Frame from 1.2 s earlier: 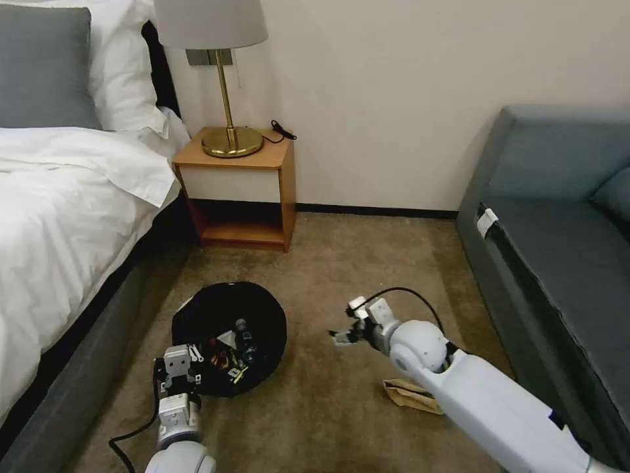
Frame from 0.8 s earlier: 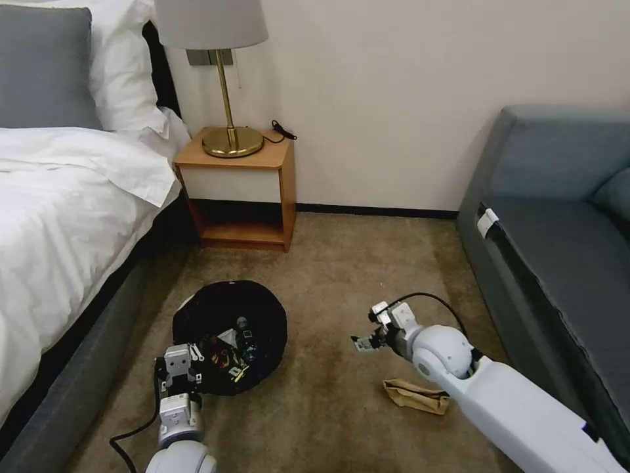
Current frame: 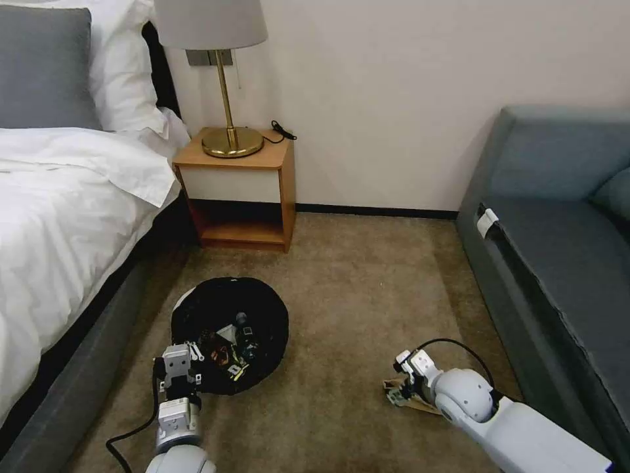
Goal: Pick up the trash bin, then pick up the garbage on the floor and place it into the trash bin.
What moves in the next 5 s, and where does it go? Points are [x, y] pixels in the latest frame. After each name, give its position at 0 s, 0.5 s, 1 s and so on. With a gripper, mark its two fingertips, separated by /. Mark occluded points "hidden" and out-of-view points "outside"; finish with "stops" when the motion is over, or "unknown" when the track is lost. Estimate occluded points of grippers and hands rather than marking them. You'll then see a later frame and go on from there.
trash bin with black liner: [230, 336] [233, 336] [236, 337] [236, 337] [237, 338] [238, 337] [239, 333] [241, 329] [243, 331] [236, 334] [235, 330]
crumpled brown paper bag: [415, 397] [415, 397] [415, 397] [413, 394] [391, 374] [338, 323] [284, 315] [243, 318] [248, 317] [237, 327] [232, 347]
robot's left gripper: [183, 324]/[184, 324] [186, 324]/[187, 324] [189, 326]/[189, 326] [189, 326]/[189, 326] [190, 327]/[191, 327] [191, 326]/[191, 326] [191, 326]/[192, 325] [194, 319]/[195, 319] [196, 321]/[196, 320] [186, 329]/[186, 329] [183, 344]/[183, 343]
robot's right gripper: [413, 368]/[387, 391] [429, 384]/[403, 406] [426, 390]/[409, 405] [416, 392]/[412, 395] [396, 375]/[396, 375] [347, 330]/[347, 330] [289, 297]/[289, 297] [252, 319]/[251, 320] [273, 318]/[255, 332] [295, 296]/[266, 313] [344, 257]/[317, 267]

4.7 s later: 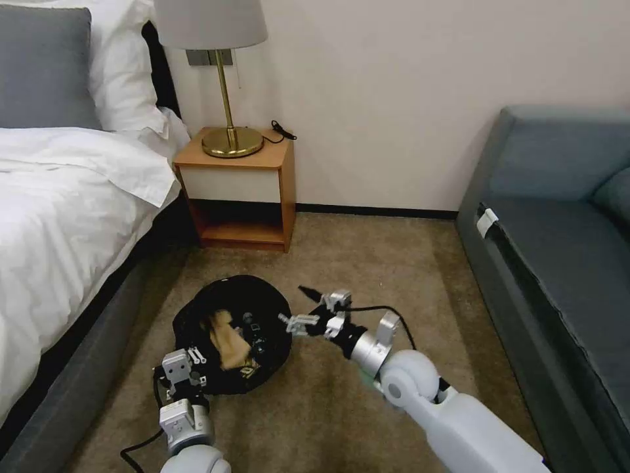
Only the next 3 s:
trash bin with black liner: [232, 335] [237, 326] [235, 349] [232, 360] stops
crumpled brown paper bag: [228, 340] [235, 352] [232, 376] [228, 371] [235, 360] stops
robot's left gripper: [183, 334]/[184, 334] [191, 347]/[191, 347] [191, 373]/[192, 372] [178, 387]/[193, 368] [116, 331]/[170, 304] [170, 324]/[231, 326] [169, 346]/[228, 347]
robot's right gripper: [306, 284]/[278, 299] [349, 258]/[323, 267] [344, 274]/[317, 284] [349, 280]/[322, 291] [375, 278]/[343, 286] [418, 297]/[383, 295] [435, 318]/[398, 311]

